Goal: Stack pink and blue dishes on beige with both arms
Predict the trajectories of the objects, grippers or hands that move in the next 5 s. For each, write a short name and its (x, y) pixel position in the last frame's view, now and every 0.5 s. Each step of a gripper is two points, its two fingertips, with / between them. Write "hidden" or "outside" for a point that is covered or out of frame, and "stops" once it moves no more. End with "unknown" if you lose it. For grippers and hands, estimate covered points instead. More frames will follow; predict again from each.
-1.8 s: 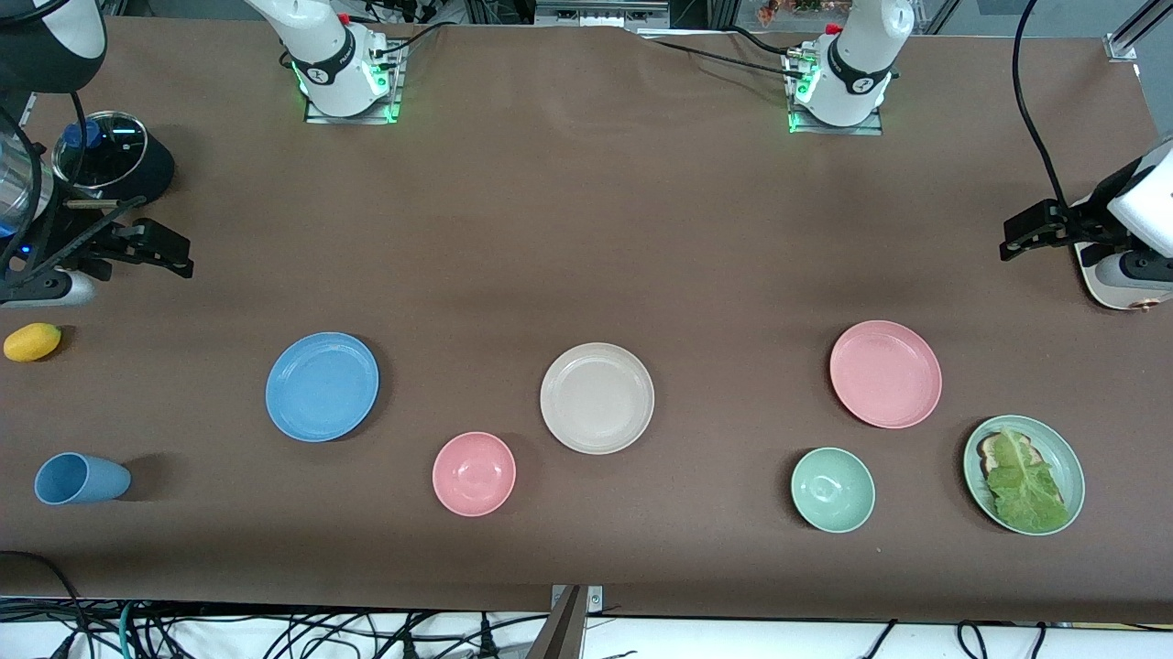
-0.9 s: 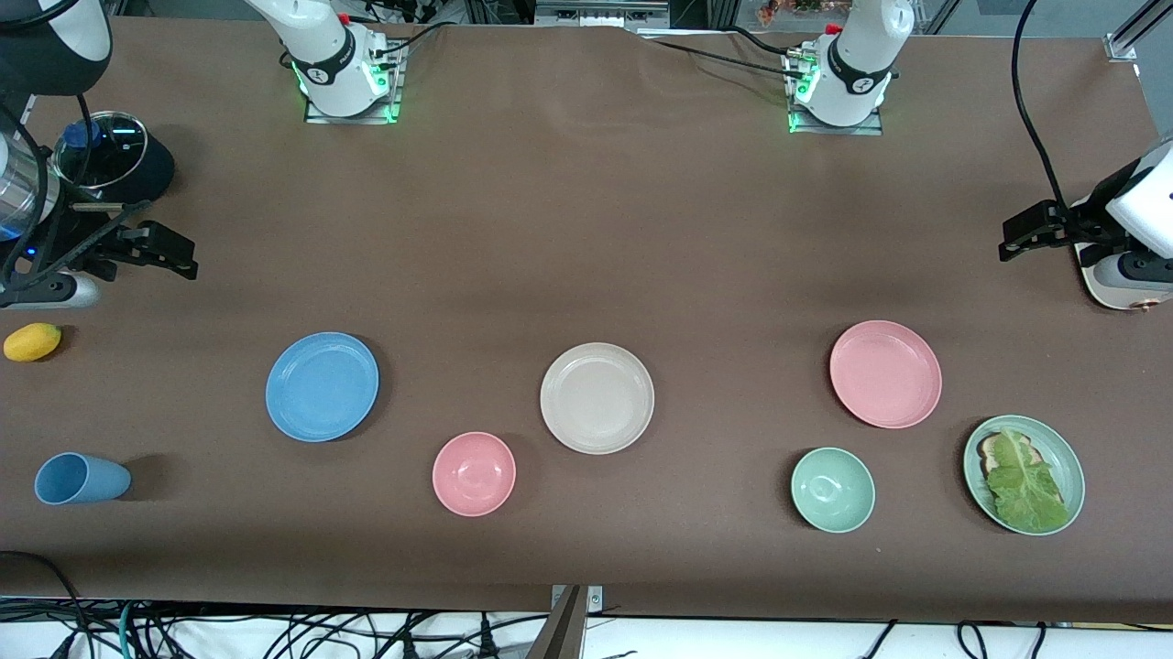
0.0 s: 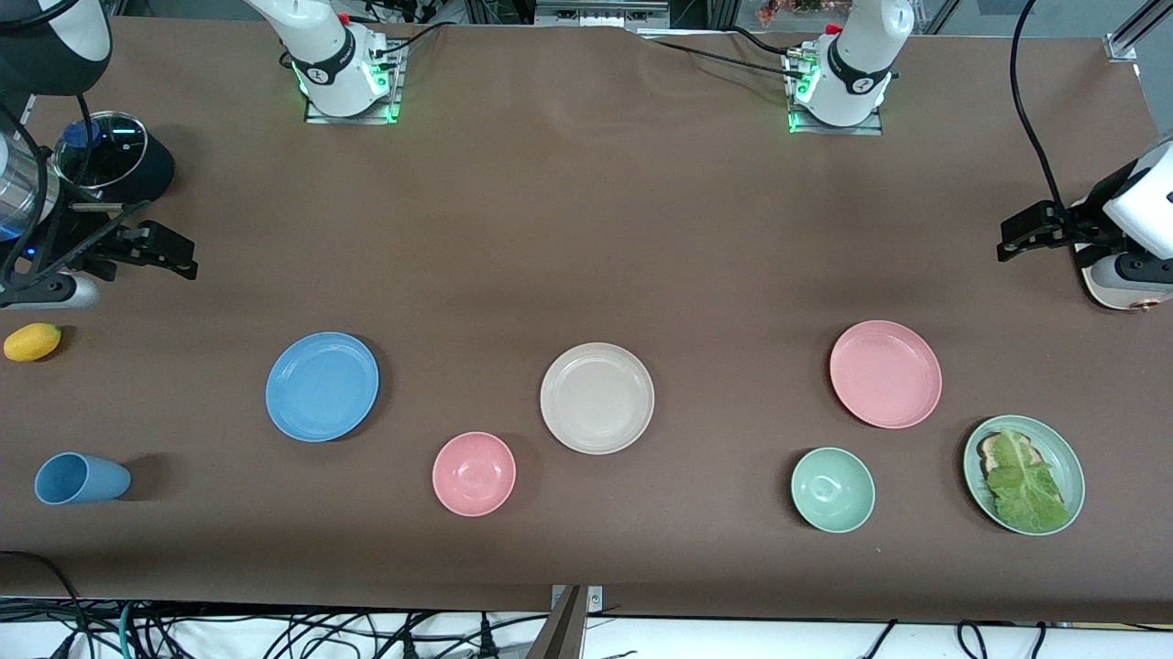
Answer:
robot's left gripper: (1002, 253)/(1077, 259) (1002, 253)/(1076, 259) (1002, 253)/(1076, 259) (1003, 253)/(1077, 259) (1001, 254)/(1076, 260) (1000, 256)/(1073, 262) (985, 270)/(1054, 275) (961, 299)/(1025, 304) (933, 351)/(988, 353) (925, 382)/(975, 381) (918, 372)/(962, 373)

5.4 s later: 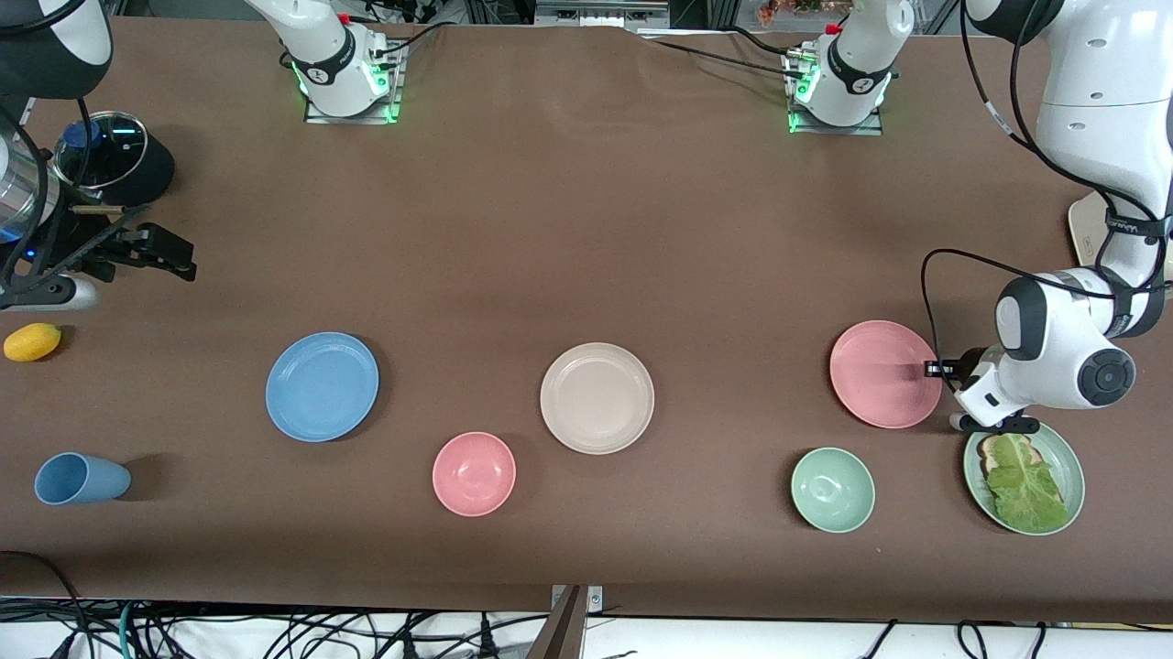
pink plate: (885, 373) (885, 369) (868, 348) (789, 346) (712, 369) (634, 391) (606, 402) (598, 397) stops
robot's left gripper: (923, 369)/(943, 369) (933, 368)/(936, 368) (936, 339)/(939, 339) (834, 328)/(837, 328) (704, 352)/(707, 351) (650, 363)/(653, 362) (651, 375)/(654, 373) (641, 389)/(673, 375) (691, 401)/(734, 380) (800, 385)/(848, 373) (873, 366)/(925, 365)
robot's right gripper: (115, 274)/(189, 274) (117, 274)/(191, 273) (116, 275)/(190, 274) (112, 275)/(187, 275) (112, 280)/(187, 280) (114, 284)/(189, 284) (135, 296)/(207, 296) (184, 344)/(247, 343) (197, 376)/(254, 377) (223, 388)/(274, 390) (237, 386)/(283, 388)

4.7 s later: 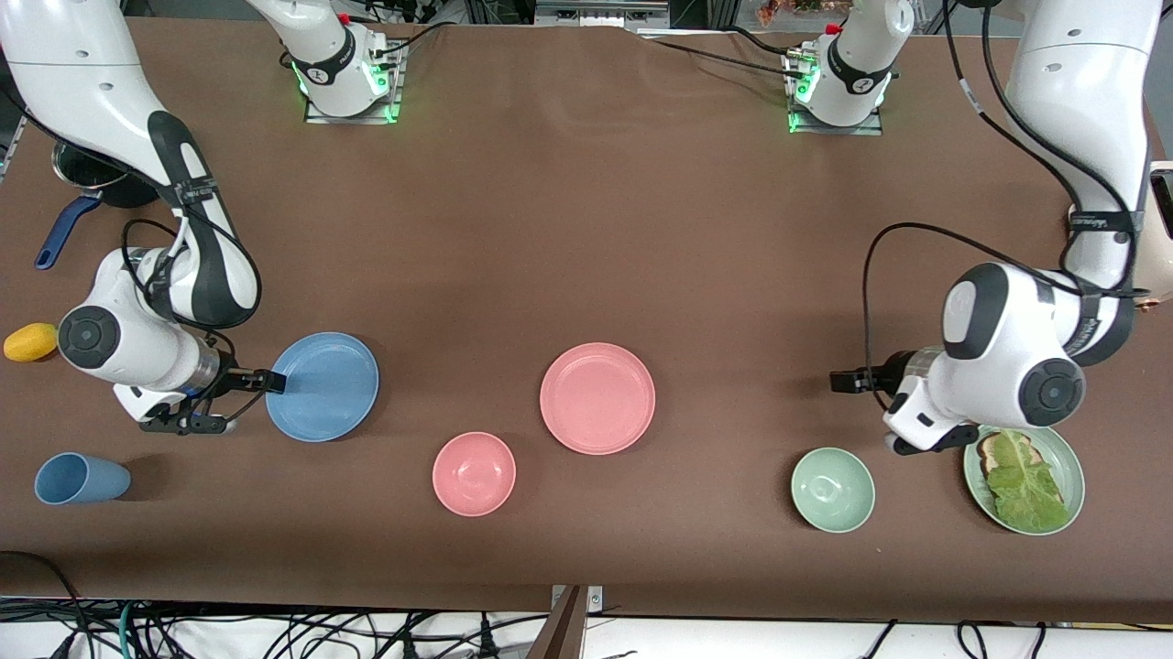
blue plate: (323, 386) (320, 388) (317, 390) (326, 389) (354, 373) (456, 367) (558, 378) (598, 392) stops
robot's left gripper: (834, 376)/(884, 368) (904, 359)/(960, 359) (980, 314)/(1048, 318) (1014, 241)/(1088, 246) (995, 231)/(1069, 238) (1000, 232)/(1074, 237) (1001, 235)/(1075, 241) stops
robot's right gripper: (229, 386)/(279, 388) (247, 387)/(286, 389) (266, 390)/(273, 390) (261, 389)/(264, 389) (271, 376)/(274, 376) (378, 368)/(380, 368) (503, 372)/(505, 372) (545, 387)/(548, 387) (547, 385)/(550, 385) (539, 386)/(545, 387) (496, 393)/(536, 397)

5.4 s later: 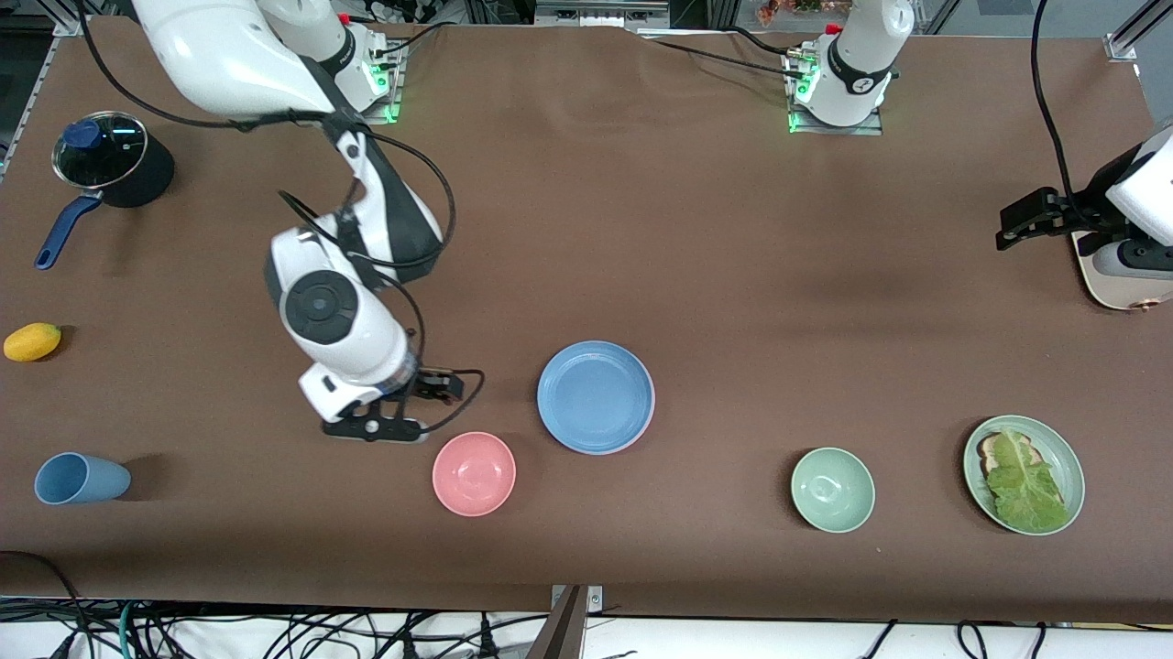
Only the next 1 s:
robot's right gripper: (387, 393)/(443, 398) (265, 334)/(331, 335) (219, 264)/(287, 267)

